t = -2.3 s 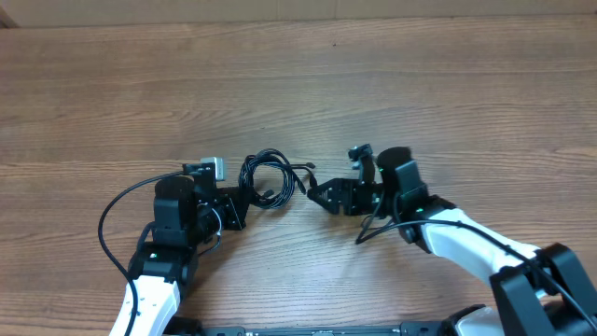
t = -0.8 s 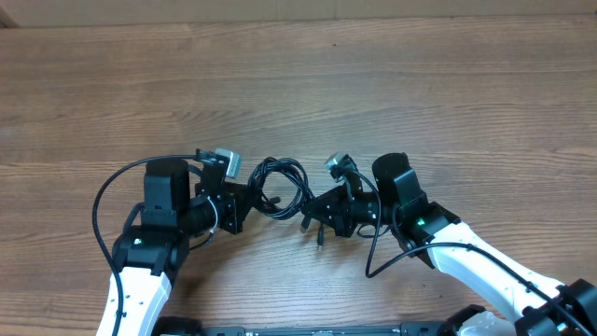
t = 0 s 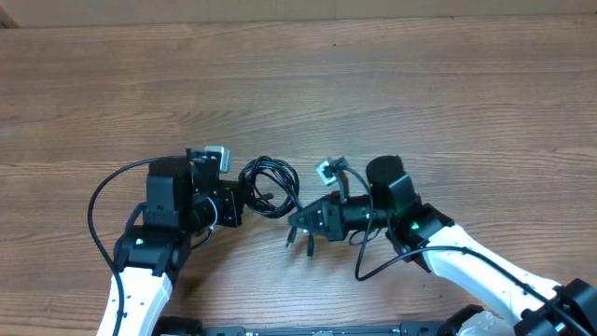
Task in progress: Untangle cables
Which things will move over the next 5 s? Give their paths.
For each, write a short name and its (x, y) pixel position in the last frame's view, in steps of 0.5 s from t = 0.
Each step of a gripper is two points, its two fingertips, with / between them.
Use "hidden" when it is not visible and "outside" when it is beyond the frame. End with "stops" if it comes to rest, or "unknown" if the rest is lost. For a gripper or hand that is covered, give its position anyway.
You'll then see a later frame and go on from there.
black coiled cable bundle: (271, 190) (289, 192) (297, 199) (296, 198) (295, 197) (298, 197) (313, 195) (317, 191) (318, 196) (319, 201) (318, 202)
robot's left gripper: (247, 187)/(248, 187) (269, 193)/(269, 193) (277, 199)/(277, 199) (275, 198)/(276, 198) (275, 198)/(276, 198) (279, 198)/(279, 198) (294, 194)/(294, 194) (275, 165)/(309, 190) (290, 162)/(314, 180) (312, 179)/(316, 182) (310, 176)/(312, 178)
robot's right gripper: (291, 219)/(291, 219) (286, 215)/(286, 214) (293, 210)/(302, 207) (294, 205)/(318, 200) (308, 187)/(329, 181) (308, 192)/(331, 185) (315, 202)/(320, 197) (320, 198)/(321, 198) (321, 212)/(322, 212) stops

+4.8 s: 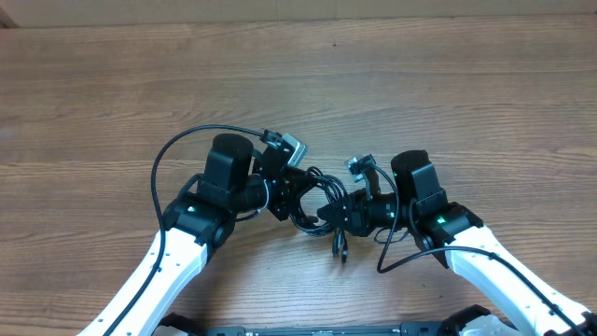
black coiled cable bundle: (319, 204) (317, 202) (316, 204) (315, 205) (314, 204) (302, 192) (281, 175) (289, 185) (295, 190) (300, 196) (304, 200)
robot's left gripper: (312, 179)/(314, 180) (309, 175)/(310, 176) (310, 180)/(312, 181) (305, 178)/(307, 179) (304, 176)/(305, 177) (273, 159)/(275, 159) (260, 154)/(262, 154) (281, 163)/(282, 163) (287, 166)/(288, 167) (301, 176)/(302, 178) (303, 178)/(303, 179)
robot's right gripper: (320, 213)/(322, 211) (314, 213)/(330, 202) (324, 190)/(327, 188) (326, 191)/(326, 191) (327, 190)/(327, 190) (336, 191)/(337, 191) (340, 192)/(346, 190) (332, 185)/(348, 182) (329, 186)/(346, 174) (331, 192)/(341, 177) (320, 197)/(320, 197)

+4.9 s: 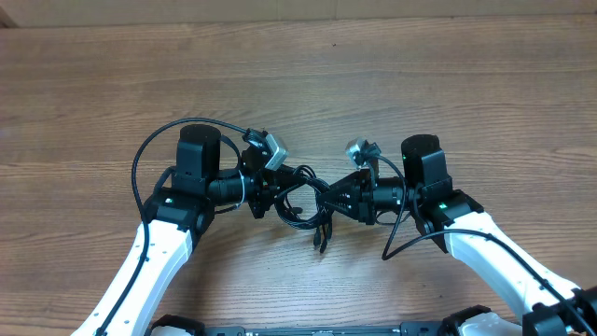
black coiled cable bundle: (304, 201) (305, 197) (307, 203) (307, 203) (308, 200) (309, 199) (315, 211) (316, 206) (316, 206) (297, 190) (263, 165)
robot's left gripper: (303, 178)/(304, 180) (301, 161)/(305, 164) (289, 147)/(299, 154) (296, 165)/(308, 175) (303, 169)/(303, 169) (275, 143)/(276, 143) (237, 142)/(250, 136) (270, 165)/(299, 170) (300, 176)/(300, 176) (277, 152)/(277, 152) (235, 134)/(236, 134)
robot's right gripper: (319, 197)/(320, 195) (320, 195)/(320, 195) (321, 200)/(321, 200) (322, 201)/(322, 201) (322, 201)/(322, 201) (328, 215)/(328, 215) (332, 219)/(332, 219) (332, 215)/(332, 215) (331, 216)/(331, 216) (328, 226)/(328, 226) (331, 235)/(335, 235)

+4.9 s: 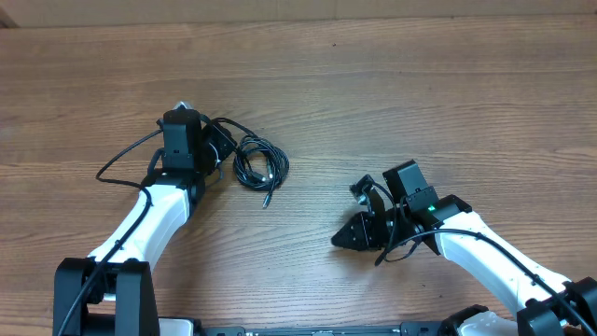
black coiled cable bundle: (258, 161) (283, 178) (293, 191) (297, 196) (298, 195) (298, 188) (305, 182) (303, 181) (298, 180) (293, 179) (288, 175)
robot's left gripper: (229, 134)/(229, 133) (271, 144)/(271, 144) (284, 156)/(285, 156) (288, 160)/(289, 160) (290, 162)/(291, 162) (274, 175)/(296, 173) (281, 190)/(307, 193) (281, 197)/(308, 205) (279, 204)/(301, 214) (288, 208)/(288, 209) (287, 208)/(287, 208)
robot's right gripper: (334, 241)/(336, 241) (321, 218)/(332, 216) (311, 186)/(322, 177) (306, 171)/(317, 163) (305, 166)/(305, 166) (306, 166)/(306, 166) (312, 168)/(312, 168) (310, 170)/(310, 170) (310, 170)/(310, 170) (309, 171)/(309, 171) (331, 132)/(331, 132)

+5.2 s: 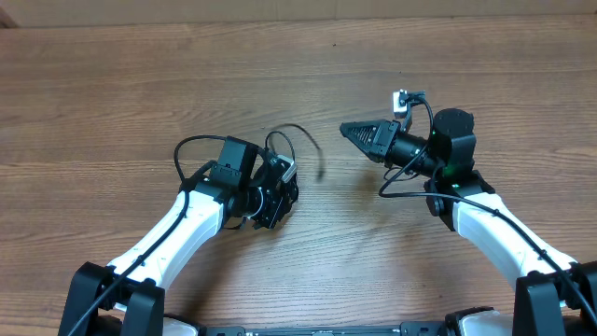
robot's left gripper: (286, 208)/(287, 208) (287, 208)/(287, 208) (287, 212)/(287, 212) (278, 190)/(279, 191) (278, 192)/(278, 193) (277, 194)/(278, 195) (277, 196)/(278, 197) stops
robot's right gripper: (343, 129)/(343, 130) (317, 173)/(328, 175) (325, 158)/(340, 162) (319, 148)/(332, 149) (298, 147)/(310, 145) (294, 149)/(297, 148) (337, 95)/(337, 95) (312, 136)/(317, 137) (288, 154)/(296, 152) (293, 153)/(293, 153) (299, 121)/(299, 121)

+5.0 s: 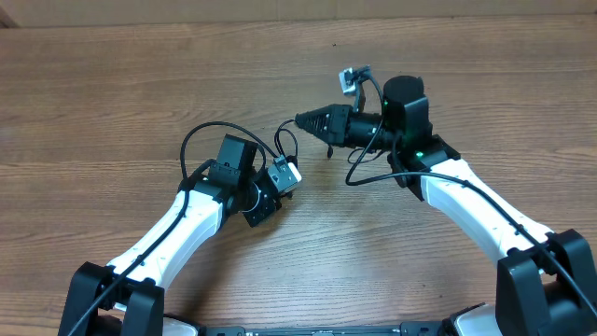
black coiled cable bundle: (287, 167) (292, 172) (297, 178) (303, 183) (306, 185) (308, 177) (309, 174) (300, 180) (294, 183) stops
robot's left gripper: (276, 199)/(277, 200) (291, 204)/(291, 204) (300, 191)/(300, 191) (310, 197)/(311, 197) (300, 194)/(300, 194) (291, 183)/(291, 183) (295, 186)/(295, 186) (294, 176)/(299, 177) (283, 176)/(312, 176) (278, 170)/(308, 168) (221, 150)/(259, 133)
robot's right gripper: (299, 121)/(299, 121) (329, 151)/(343, 157) (313, 172)/(333, 175) (302, 176)/(325, 175) (312, 162)/(314, 162) (314, 157)/(314, 158) (326, 143)/(329, 149) (320, 125)/(335, 137) (331, 114)/(355, 131) (334, 124)/(359, 144) (329, 175)/(356, 194)

